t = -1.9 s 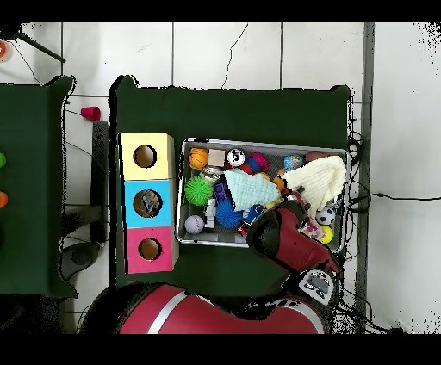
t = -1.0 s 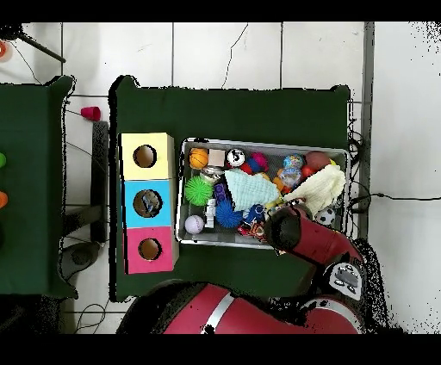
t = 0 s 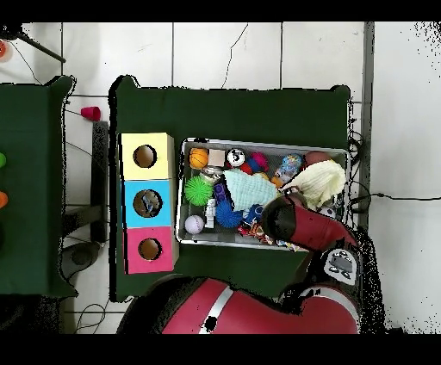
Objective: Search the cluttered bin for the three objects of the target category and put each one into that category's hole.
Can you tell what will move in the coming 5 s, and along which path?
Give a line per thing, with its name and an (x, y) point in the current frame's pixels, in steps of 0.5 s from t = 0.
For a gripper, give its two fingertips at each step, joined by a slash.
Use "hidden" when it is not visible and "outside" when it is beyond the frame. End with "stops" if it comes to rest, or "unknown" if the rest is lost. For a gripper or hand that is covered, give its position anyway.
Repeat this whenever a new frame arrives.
cream cloth: (319, 185) (315, 187) (316, 208) (303, 216) (278, 214) (269, 215) stops
polka-dot cloth: (295, 230) (285, 229) (262, 234) (244, 232) (217, 227) (209, 223) stops
gripper: (305, 195)/(305, 195) (299, 203)/(299, 203) (292, 231)/(292, 231) (271, 223)/(271, 223) (246, 210)/(246, 210) (229, 203)/(233, 210) (228, 196)/(234, 208) (227, 198)/(232, 210) (220, 192)/(225, 205) (230, 165)/(237, 177) (253, 156)/(261, 167)

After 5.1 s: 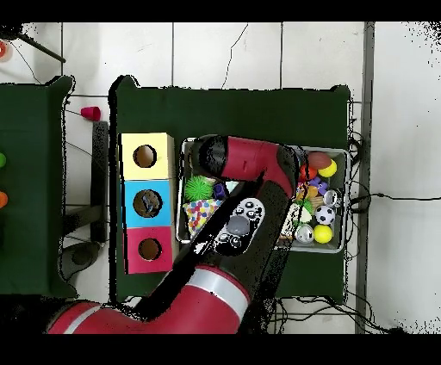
gripper: (262, 155)/(270, 167) (305, 149)/(312, 160) (305, 148)/(312, 160) (300, 147)/(307, 159) (293, 148)/(300, 160) (274, 162)/(281, 173) (271, 163)/(278, 174) (272, 172)/(279, 182) (274, 181)/(281, 192) (279, 182)/(286, 193) (279, 177)/(287, 187)

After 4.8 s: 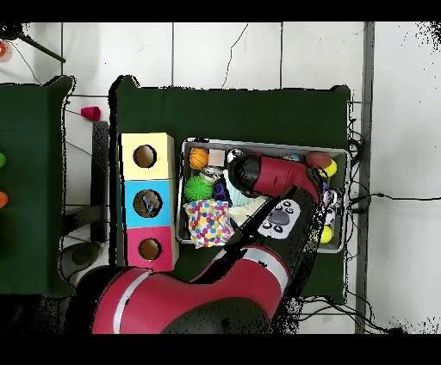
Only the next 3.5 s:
gripper: (279, 179)/(286, 190) (281, 177)/(288, 187) (285, 179)/(292, 189) (287, 178)/(294, 189) (293, 178)/(300, 188) (323, 186)/(323, 186) (328, 183)/(328, 183) (328, 174)/(329, 176)

